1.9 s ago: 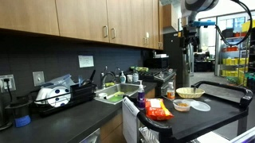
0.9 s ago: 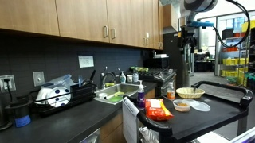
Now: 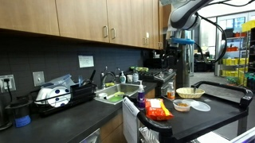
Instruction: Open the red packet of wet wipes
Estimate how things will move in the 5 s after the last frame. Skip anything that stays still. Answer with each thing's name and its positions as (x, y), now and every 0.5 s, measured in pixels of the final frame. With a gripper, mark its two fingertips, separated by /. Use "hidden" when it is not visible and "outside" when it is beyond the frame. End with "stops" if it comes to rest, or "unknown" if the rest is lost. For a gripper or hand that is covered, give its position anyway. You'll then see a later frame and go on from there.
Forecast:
gripper: (175, 65)/(164, 65) (173, 72)/(161, 71) (174, 81)/(161, 79) (172, 86)/(159, 83) (169, 93)/(156, 88) (170, 97)/(158, 93) (170, 98)/(158, 95) (166, 99)/(155, 96) (162, 102)/(151, 98) (160, 104)/(149, 100) (159, 104)/(149, 100)

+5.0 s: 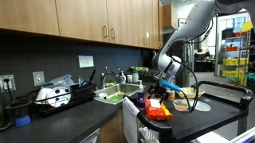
gripper: (159, 104)/(149, 100) (160, 105)/(149, 101) (160, 106)/(149, 101) (160, 105)/(150, 101) (160, 104)/(150, 99) (159, 102)/(149, 97) (158, 100)/(148, 95) (157, 100)/(147, 95) (154, 99)/(149, 97) stops

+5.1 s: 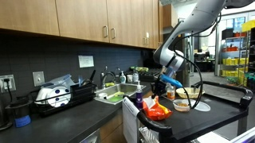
gripper: (153, 98)/(152, 98) (153, 98)/(152, 98) (153, 96)/(153, 96) (152, 93)/(152, 93) (152, 95)/(152, 95) (151, 96)/(151, 96) (151, 95)/(146, 95) (152, 93)/(142, 94) (153, 94)/(143, 94) (158, 90)/(147, 90) (169, 85)/(158, 86)

